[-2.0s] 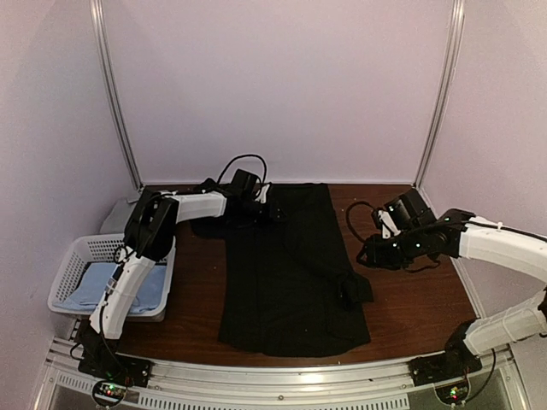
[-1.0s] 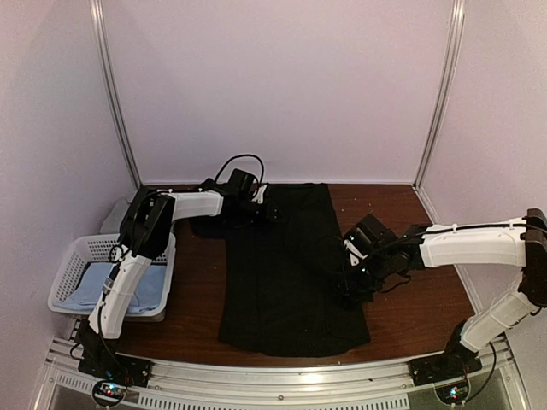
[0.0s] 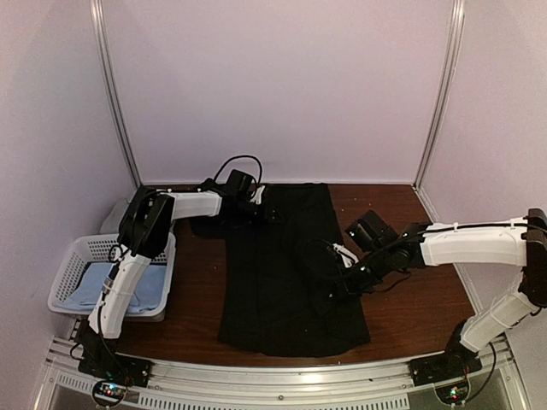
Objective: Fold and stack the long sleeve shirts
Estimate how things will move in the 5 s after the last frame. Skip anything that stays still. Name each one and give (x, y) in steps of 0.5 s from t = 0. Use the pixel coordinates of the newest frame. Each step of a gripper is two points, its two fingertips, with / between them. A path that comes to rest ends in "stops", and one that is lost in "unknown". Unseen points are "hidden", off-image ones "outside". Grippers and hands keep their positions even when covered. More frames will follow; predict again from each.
left gripper: (283, 220)/(283, 222) (283, 220)/(283, 222) (284, 218)/(284, 221) (289, 212)/(287, 216) (296, 222)/(293, 226) (294, 224)/(292, 227) (292, 226)/(290, 228) (289, 227)/(287, 229) (293, 217)/(291, 219) (298, 227)/(296, 230) (296, 233)/(293, 237)
right gripper: (330, 296)/(332, 298) (331, 298)/(334, 301) (335, 282)/(339, 287) (328, 271)/(332, 277) (329, 266)/(332, 271) (317, 229)/(320, 234) (308, 207)/(311, 212) (309, 196)/(311, 200) (312, 190)/(314, 193) (312, 195)/(314, 199) (310, 204)/(313, 208)

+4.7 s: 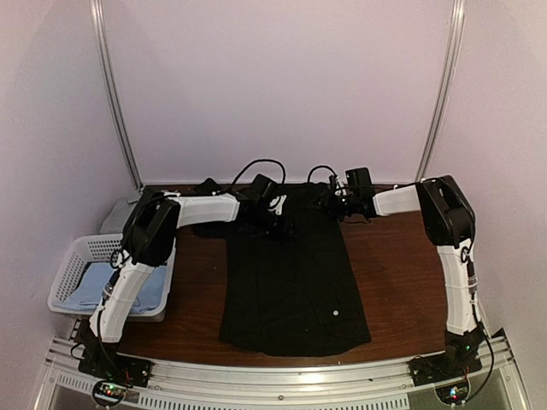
black long sleeve shirt: (286, 270) (287, 269) (287, 269) (287, 269) (293, 268) (304, 268) (307, 268) stops
left gripper: (296, 233)/(293, 237) (296, 233)/(293, 237) (288, 227)/(285, 231) (267, 230)/(264, 233) (259, 239)/(256, 242) (265, 251)/(263, 254) (268, 269)/(265, 273) (260, 264)/(256, 268) (231, 213)/(229, 217) (217, 187)/(215, 190) (220, 189)/(218, 191)
right gripper: (311, 202)/(314, 206) (310, 206)/(313, 210) (309, 202)/(311, 207) (309, 220)/(312, 224) (319, 233)/(322, 236) (336, 234)/(339, 238) (340, 236)/(342, 240) (341, 228)/(344, 233) (340, 201)/(344, 210) (348, 184)/(355, 197) (367, 179)/(378, 196)

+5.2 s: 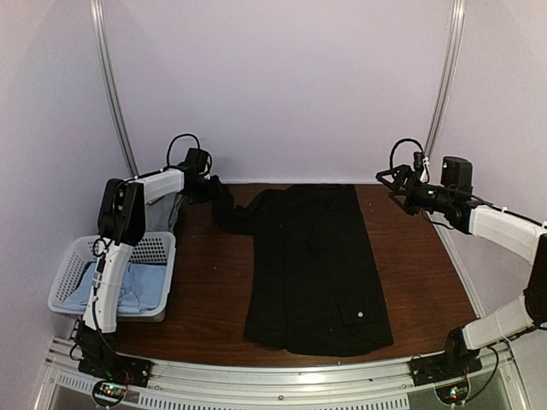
left gripper: (222, 190)/(220, 192) (234, 194)/(231, 196) (245, 201)/(243, 205) (234, 210)/(230, 215) (234, 213)/(228, 221) (250, 209)/(245, 218) (266, 206)/(261, 214) (249, 208)/(244, 216) (234, 211)/(228, 218) (235, 214)/(230, 222) (236, 212)/(233, 217)
right gripper: (376, 176)/(390, 196) (383, 170)/(395, 187) (392, 172)/(397, 188) (388, 175)/(393, 192) (385, 177)/(390, 195) (380, 180)/(386, 197) (375, 183)/(381, 199) (373, 183)/(380, 199) (371, 184)/(379, 200) stops

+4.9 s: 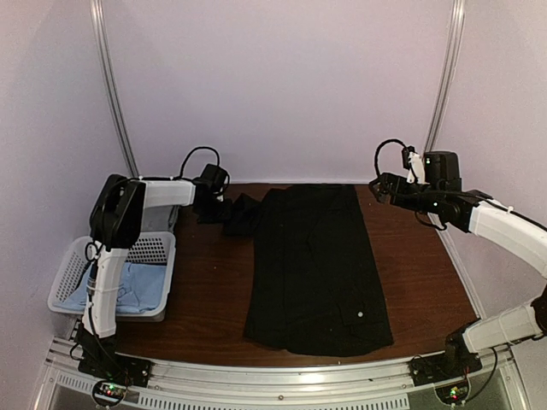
black long sleeve shirt: (312, 270) (311, 269) (312, 269) (313, 269) (313, 269) (313, 269) (313, 268) (313, 264) (314, 260) stops
left gripper: (236, 214)/(233, 220) (236, 193)/(235, 196) (252, 183)/(251, 185) (272, 182)/(272, 184) (283, 182)/(282, 184) (285, 180)/(284, 183) (280, 179)/(276, 192) (250, 207)/(244, 216) (247, 280)/(241, 288) (247, 317)/(241, 323) (241, 323)/(239, 327)
right gripper: (368, 184)/(378, 201) (359, 188)/(367, 207) (341, 188)/(350, 206) (316, 188)/(328, 204) (280, 192)/(286, 208) (271, 188)/(274, 205) (274, 185)/(275, 189) (286, 162)/(287, 165) (298, 140)/(299, 144) (308, 131)/(309, 134) (315, 131)/(316, 134)

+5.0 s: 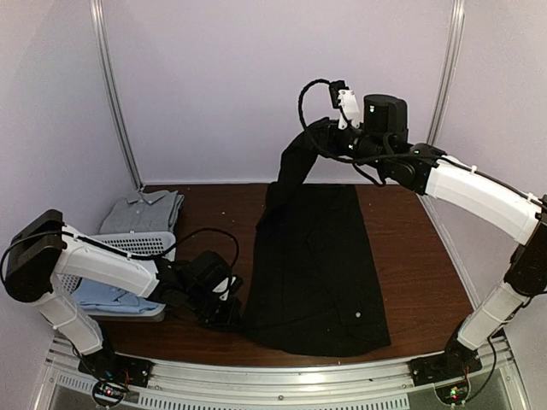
black long sleeve shirt: (315, 258) (313, 256) (322, 253) (328, 254) (329, 256) (328, 266) (327, 271) stops
left gripper: (241, 324)/(238, 327) (247, 306)/(245, 309) (276, 305)/(274, 308) (298, 314)/(296, 317) (307, 317)/(304, 320) (311, 312)/(304, 317) (305, 277)/(300, 281) (304, 321)/(299, 324) (306, 326)/(301, 330) (286, 276)/(282, 280) (275, 263)/(272, 267)
right gripper: (315, 131)/(316, 134) (328, 122)/(329, 126) (355, 118)/(356, 122) (371, 121)/(372, 124) (370, 129)/(371, 132) (356, 165)/(357, 168) (342, 190)/(342, 194) (334, 211)/(335, 215) (328, 232)/(330, 235) (315, 267)/(318, 269) (304, 297)/(307, 299)

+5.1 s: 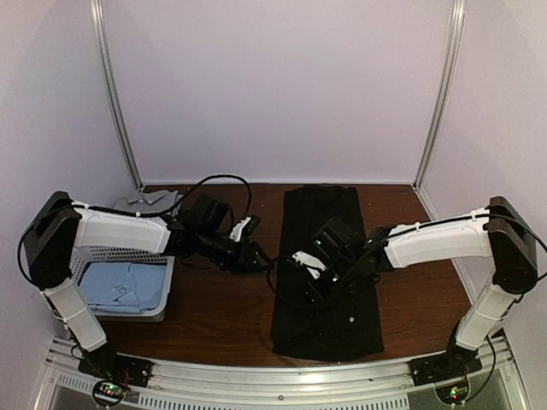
right gripper: (302, 304)/(304, 307) (308, 280)/(316, 288) (337, 243)/(342, 252) (338, 239)/(342, 247) (335, 241)/(339, 248) (338, 246)/(341, 251) (339, 244)/(342, 248) stops

